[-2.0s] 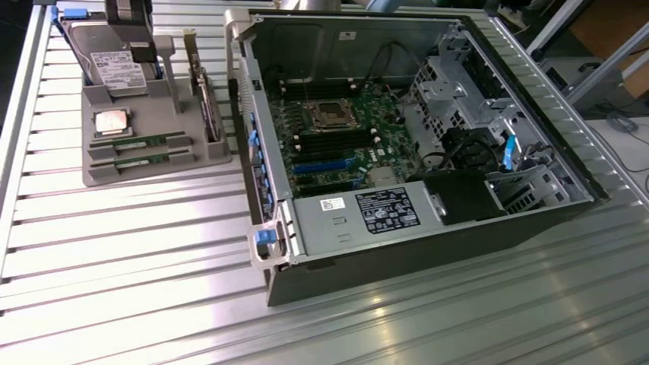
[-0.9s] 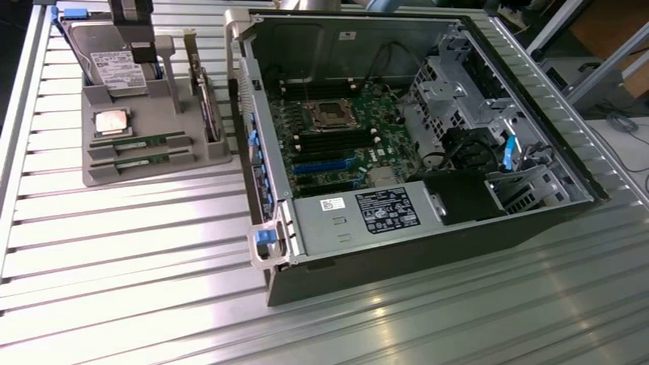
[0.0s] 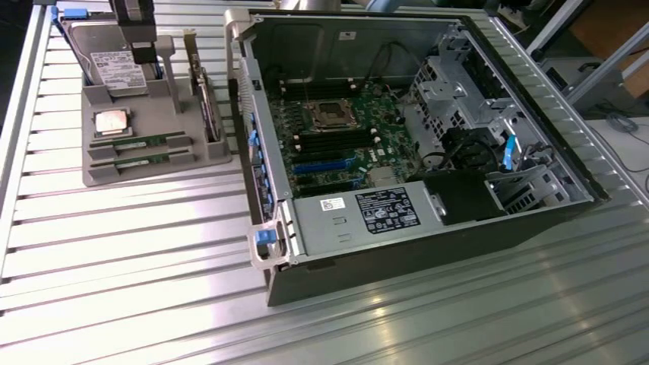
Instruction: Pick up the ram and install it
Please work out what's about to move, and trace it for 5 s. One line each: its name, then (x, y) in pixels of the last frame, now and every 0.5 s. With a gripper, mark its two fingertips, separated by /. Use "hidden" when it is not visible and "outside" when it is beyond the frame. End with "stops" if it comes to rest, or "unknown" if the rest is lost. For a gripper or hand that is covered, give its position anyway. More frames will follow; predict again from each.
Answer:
black robot gripper: (145, 63)/(146, 59) (146, 63)/(146, 59) (146, 63)/(145, 59) (147, 63)/(145, 59) (147, 64)/(146, 60) (147, 66)/(147, 62) (146, 67)/(147, 63) (146, 67)/(148, 63) (146, 69)/(148, 65) (146, 73)/(148, 69) (147, 77)/(149, 73)

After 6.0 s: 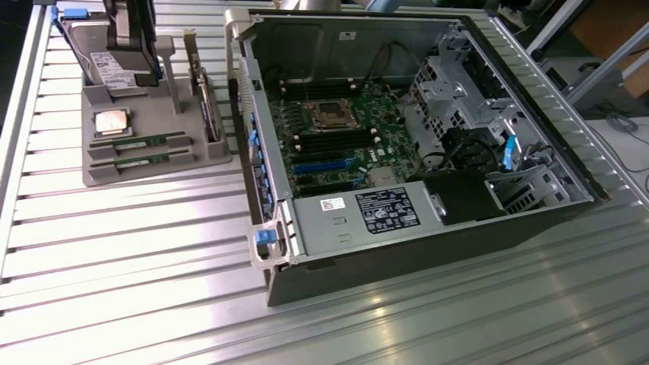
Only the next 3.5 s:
black robot gripper: (147, 86)/(149, 82) (148, 90)/(150, 86) (149, 93)/(150, 89) (150, 96)/(151, 92) (151, 99)/(152, 95) (152, 101)/(153, 97) stops

